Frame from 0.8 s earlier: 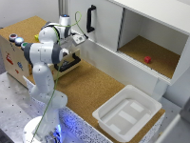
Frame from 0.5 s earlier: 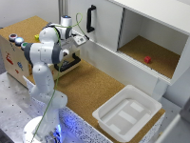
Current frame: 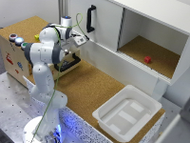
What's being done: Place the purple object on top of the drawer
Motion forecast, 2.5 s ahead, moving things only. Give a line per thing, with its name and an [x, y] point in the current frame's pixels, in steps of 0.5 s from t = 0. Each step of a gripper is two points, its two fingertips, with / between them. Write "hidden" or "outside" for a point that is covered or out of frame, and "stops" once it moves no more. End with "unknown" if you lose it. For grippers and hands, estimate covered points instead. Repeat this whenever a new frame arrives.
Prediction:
purple block: [65, 54] [63, 48] [58, 40] hidden hidden hidden
gripper: [69, 51]/[66, 53] [68, 46]/[65, 48] [61, 35]/[58, 37] [55, 31]/[52, 33] [53, 30]/[50, 32] [53, 29]/[48, 31]

